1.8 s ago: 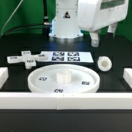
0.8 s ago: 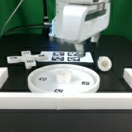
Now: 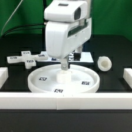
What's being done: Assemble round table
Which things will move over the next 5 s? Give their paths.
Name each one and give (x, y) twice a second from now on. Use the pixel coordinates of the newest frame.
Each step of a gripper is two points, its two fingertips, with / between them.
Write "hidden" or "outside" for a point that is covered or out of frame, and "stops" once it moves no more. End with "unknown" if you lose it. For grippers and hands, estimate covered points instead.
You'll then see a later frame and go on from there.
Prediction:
white round tabletop: (64, 80) (64, 80) (64, 80) (68, 80) (77, 81) (87, 82) (91, 82) (94, 82) stops
gripper: (67, 68)/(76, 60) (59, 79)/(69, 69) (57, 84)/(67, 73) (59, 81)/(65, 75) (64, 82)/(70, 75) (81, 84)/(85, 77) (90, 84)/(93, 77) (89, 86)/(94, 77) (86, 73)/(94, 64) (84, 58)/(97, 53) (82, 58)/(99, 54)

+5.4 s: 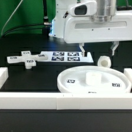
white cylindrical table leg: (104, 62) (104, 62) (104, 62) (104, 62) (104, 62) (104, 62) (104, 62) (104, 58) (104, 51) (104, 48) (108, 50)
gripper: (87, 56)/(108, 55) (90, 56)/(112, 56) (92, 56)/(113, 57) (94, 56)/(115, 57) (93, 57)/(114, 57) (92, 59)/(112, 60) (93, 63)/(113, 64) (97, 64)/(110, 65) (97, 60)/(110, 60) (98, 51)/(111, 51) (100, 49)/(115, 49)

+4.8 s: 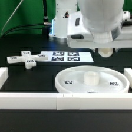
white cylindrical table leg: (105, 50) (111, 49) (114, 50) (114, 53) (105, 54) (99, 55) (92, 57) (96, 57) (95, 59) (94, 62) (93, 63)
gripper: (99, 53)/(113, 53) (104, 49)/(119, 48) (107, 46)/(123, 45) (109, 48)/(125, 47) (102, 46)/(117, 45) (86, 47)/(101, 46) (85, 48)/(100, 47) (90, 48)/(105, 47) (87, 49)/(102, 48) (88, 54)/(102, 53) (85, 55)/(105, 53)

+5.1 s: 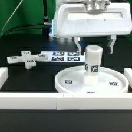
gripper: (84, 55)/(106, 53) (85, 48)/(109, 46) (85, 49)/(109, 47) (82, 52)/(105, 48) (82, 54)/(105, 49) (82, 56)/(103, 52) (85, 55)/(100, 53) (85, 54)/(101, 53) (88, 52)/(102, 54) (90, 51)/(99, 55) (92, 51)/(98, 56)

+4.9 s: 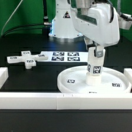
gripper: (91, 51)/(98, 56) (90, 50)/(101, 57) (86, 52)/(106, 56) (84, 56)/(109, 55) (83, 57)/(108, 53) (83, 59)/(104, 53) (88, 62)/(102, 54) (90, 62)/(97, 54) (94, 61)/(98, 53) (94, 60)/(98, 55) (91, 59)/(100, 55)

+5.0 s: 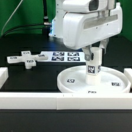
gripper: (91, 59)/(100, 55) (88, 59)/(102, 56) (86, 58)/(102, 57) (86, 57)/(101, 58) (87, 57)/(100, 59) (91, 56)/(97, 60) (91, 56)/(99, 61) (88, 57)/(105, 60) (86, 58)/(110, 59) (85, 60)/(110, 58) (86, 61)/(109, 57)

